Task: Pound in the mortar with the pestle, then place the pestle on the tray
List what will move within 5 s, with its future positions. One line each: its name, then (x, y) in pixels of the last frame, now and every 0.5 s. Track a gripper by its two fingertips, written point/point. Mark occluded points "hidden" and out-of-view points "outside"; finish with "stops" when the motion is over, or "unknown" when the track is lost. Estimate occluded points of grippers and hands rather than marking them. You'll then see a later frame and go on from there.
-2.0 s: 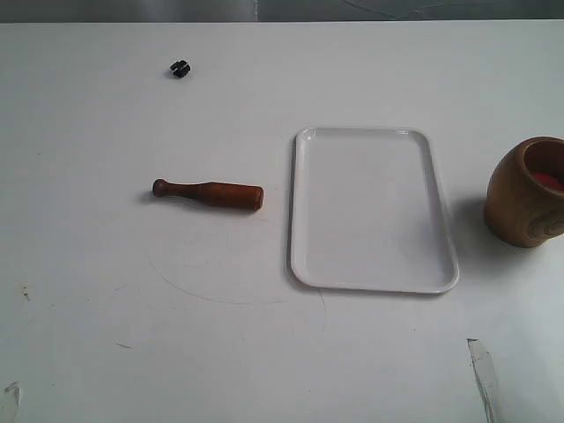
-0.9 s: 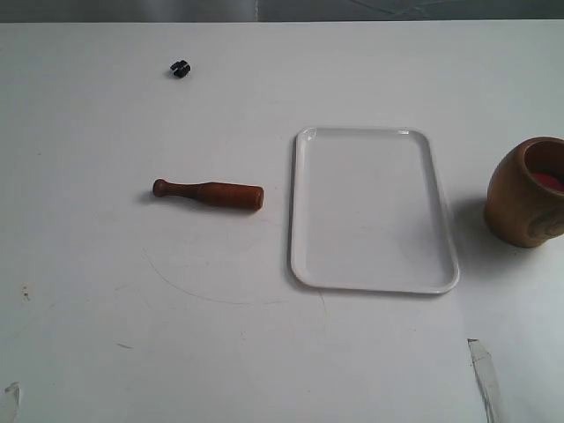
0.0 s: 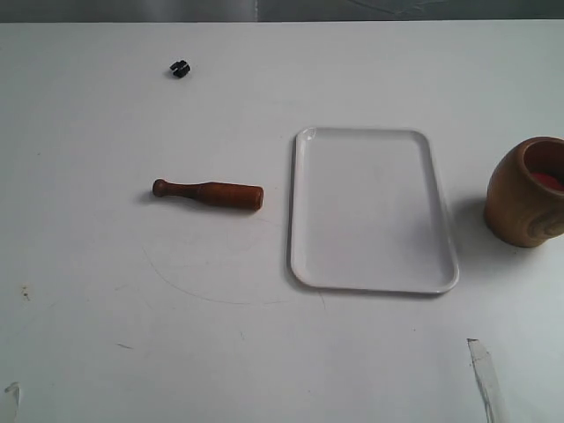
brown wooden pestle: (209, 194) (209, 194) (209, 194) (209, 194) (209, 194) (209, 194) (209, 194) (204, 184) (201, 144) (222, 80) hidden
robot's right gripper: outside (468, 104)/(468, 104) (222, 151)/(233, 120) (178, 211)/(204, 143) (200, 225)/(215, 163) (176, 220)/(189, 163) (182, 206)/(187, 184) (185, 192)/(188, 176) (137, 151)/(144, 134) (161, 61)/(176, 41) outside

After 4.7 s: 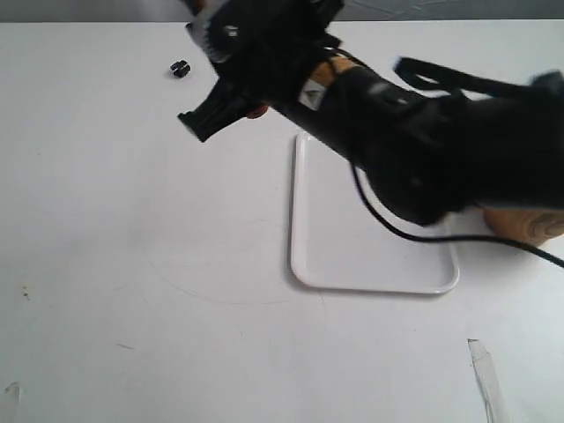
brown wooden pestle: (228, 58) hidden hidden hidden hidden (553, 133) hidden hidden hidden hidden (551, 135)
robot's right gripper: (204, 23)/(226, 5) (499, 22)/(531, 15) outside outside (556, 104)/outside outside (542, 111)/outside outside (547, 111)/outside outside (541, 110)/outside

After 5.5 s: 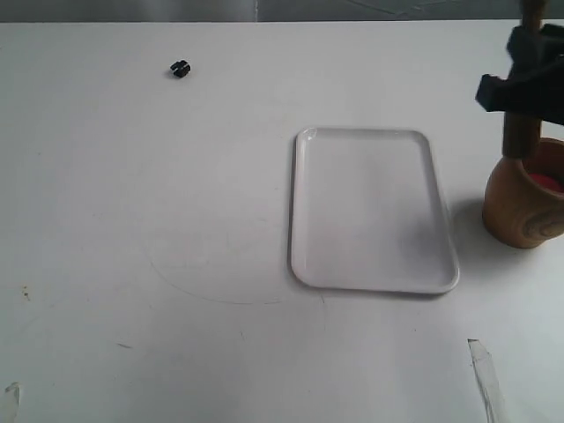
brown wooden pestle: (525, 78) (441, 148) (413, 198) (407, 217) (416, 215) (425, 214) (431, 213) stops
robot's right gripper: (518, 36)/(545, 32) (410, 120)/(430, 115) (373, 194)/(390, 189) (360, 193)/(401, 182) (416, 52)/(433, 48) outside outside outside outside outside outside

